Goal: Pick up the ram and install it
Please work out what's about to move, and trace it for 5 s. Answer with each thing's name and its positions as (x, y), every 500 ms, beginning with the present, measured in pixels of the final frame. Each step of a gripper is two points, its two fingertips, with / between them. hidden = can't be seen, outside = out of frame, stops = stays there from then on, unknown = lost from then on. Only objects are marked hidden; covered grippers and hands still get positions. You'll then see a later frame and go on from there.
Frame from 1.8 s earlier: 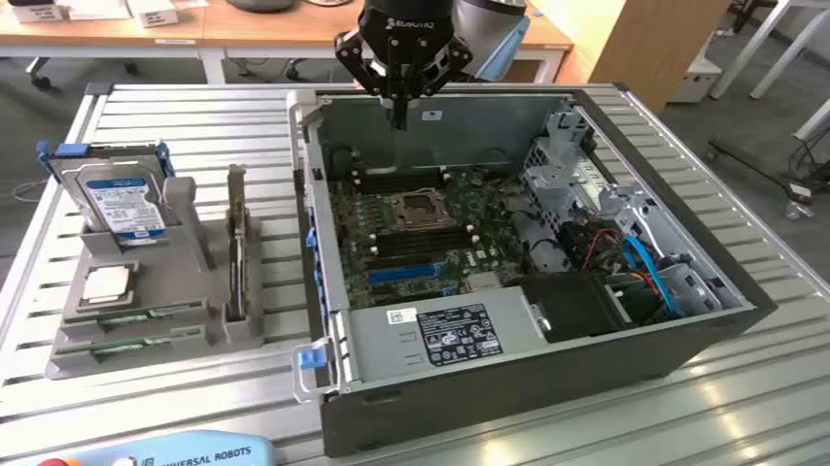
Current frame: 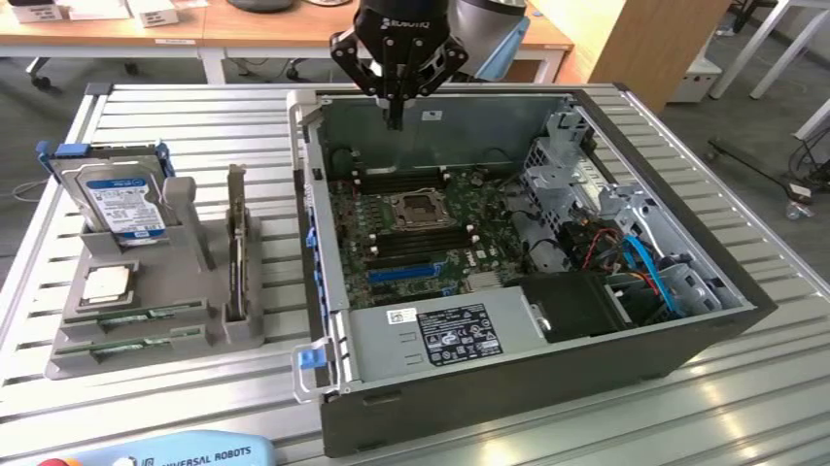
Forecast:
gripper: (393, 124)/(393, 124) (388, 124)/(388, 124) (381, 125)/(381, 125) (373, 125)/(373, 125) (367, 125)/(367, 125) (362, 126)/(361, 126) (357, 126)/(357, 126) (352, 126)/(352, 126) (347, 127)/(347, 127) (343, 127)/(342, 127) (336, 128)/(336, 128)

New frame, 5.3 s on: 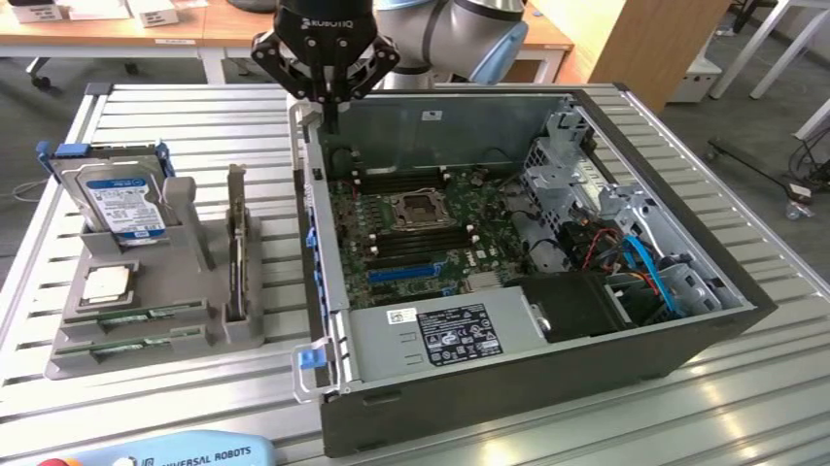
gripper: (331, 128)/(331, 128) (322, 129)/(322, 129) (310, 130)/(310, 130) (296, 130)/(296, 130) (281, 131)/(281, 131) (265, 131)/(265, 131) (249, 131)/(249, 131) (234, 132)/(233, 132) (218, 132)/(218, 132) (202, 132)/(202, 132) (186, 133)/(186, 133)

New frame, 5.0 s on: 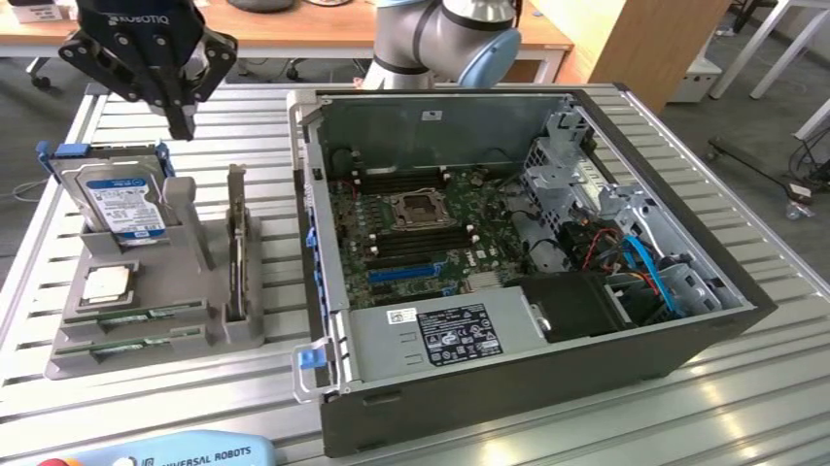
gripper: (186, 133)/(186, 133) (172, 133)/(171, 133) (157, 134)/(157, 134) (143, 135)/(143, 135) (130, 135)/(130, 135) (118, 136)/(118, 136) (113, 137)/(112, 137) (112, 137)/(112, 137) (110, 138)/(110, 138) (106, 143)/(105, 143) (101, 148)/(101, 148)

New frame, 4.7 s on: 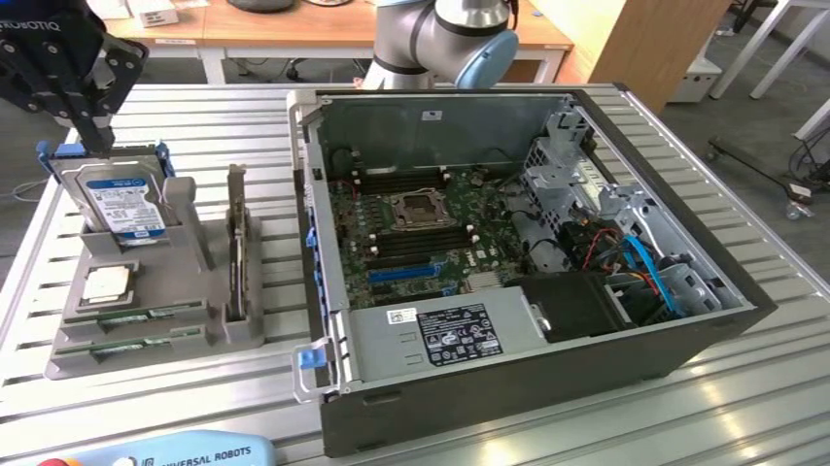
gripper: (104, 145)/(104, 145) (100, 150)/(100, 150) (98, 154)/(98, 154) (96, 158)/(95, 158) (93, 163)/(93, 163) (91, 166)/(91, 166) (89, 172)/(89, 172) (87, 175)/(87, 175) (88, 175)/(87, 175) (92, 175)/(92, 175) (96, 175)/(95, 175)

